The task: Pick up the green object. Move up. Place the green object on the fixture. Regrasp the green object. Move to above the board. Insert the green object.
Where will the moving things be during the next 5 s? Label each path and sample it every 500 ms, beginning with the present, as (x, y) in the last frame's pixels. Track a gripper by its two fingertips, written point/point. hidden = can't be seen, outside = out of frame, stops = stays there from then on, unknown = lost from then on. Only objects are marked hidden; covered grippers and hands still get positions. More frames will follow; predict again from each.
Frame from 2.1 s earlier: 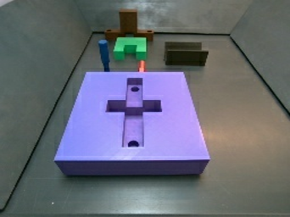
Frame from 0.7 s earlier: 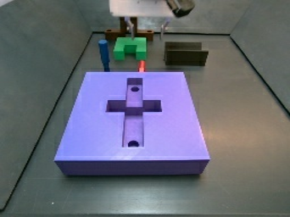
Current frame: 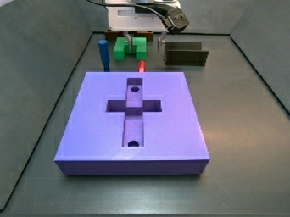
green U-shaped block: (130, 48) (130, 48) (130, 48) (131, 48) (130, 49) (132, 47) (133, 39) (137, 31) (151, 20) (164, 13) (175, 17)
gripper: (158, 51)/(132, 51) (157, 54)/(132, 54) (156, 58)/(131, 58) (148, 58)/(136, 57) (147, 58)/(136, 58) (147, 59)/(136, 58) (148, 46)/(136, 46) (154, 40)/(141, 40) (171, 25)/(158, 25) (185, 15)/(171, 16) (197, 14)/(183, 16)

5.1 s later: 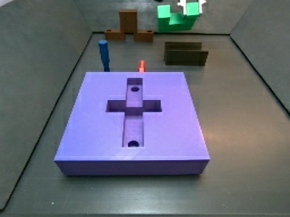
green U-shaped block: (178, 18) (181, 29) (184, 41) (184, 44) stops
gripper: (199, 14)/(185, 16) (207, 19)/(192, 20) (206, 40)/(193, 41) (210, 44)/(186, 46) (215, 30)/(184, 31) (216, 19)/(184, 20) (216, 20)/(186, 19) (223, 23)/(193, 24) (216, 27)/(186, 29) (214, 32)/(184, 33) (213, 30)/(185, 31)

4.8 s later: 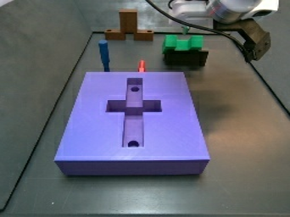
green U-shaped block: (183, 46) (183, 46) (183, 46) (182, 46) (182, 45) (180, 43) (178, 43) (180, 39) (181, 33) hidden hidden
gripper: (214, 30)/(185, 31) (212, 36)/(184, 37) (208, 43)/(181, 44) (206, 46)/(179, 47) (207, 45)/(180, 47) (198, 43)/(186, 44) (195, 44)/(183, 44) (196, 44)/(184, 44) (203, 12)/(189, 12) outside outside

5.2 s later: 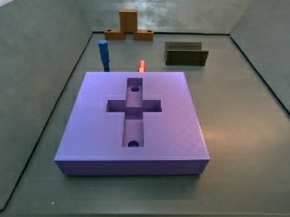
green U-shaped block: hidden hidden hidden (114, 1) (118, 17) (126, 42) (131, 59) (132, 72) (133, 80) (135, 82) (131, 85)
gripper: outside outside outside outside (157, 1)/(129, 3) (164, 37)/(138, 40) (168, 58)/(144, 59) (166, 69)/(143, 70) (167, 76)/(145, 77) (168, 79)/(147, 80) (162, 83)/(141, 84)

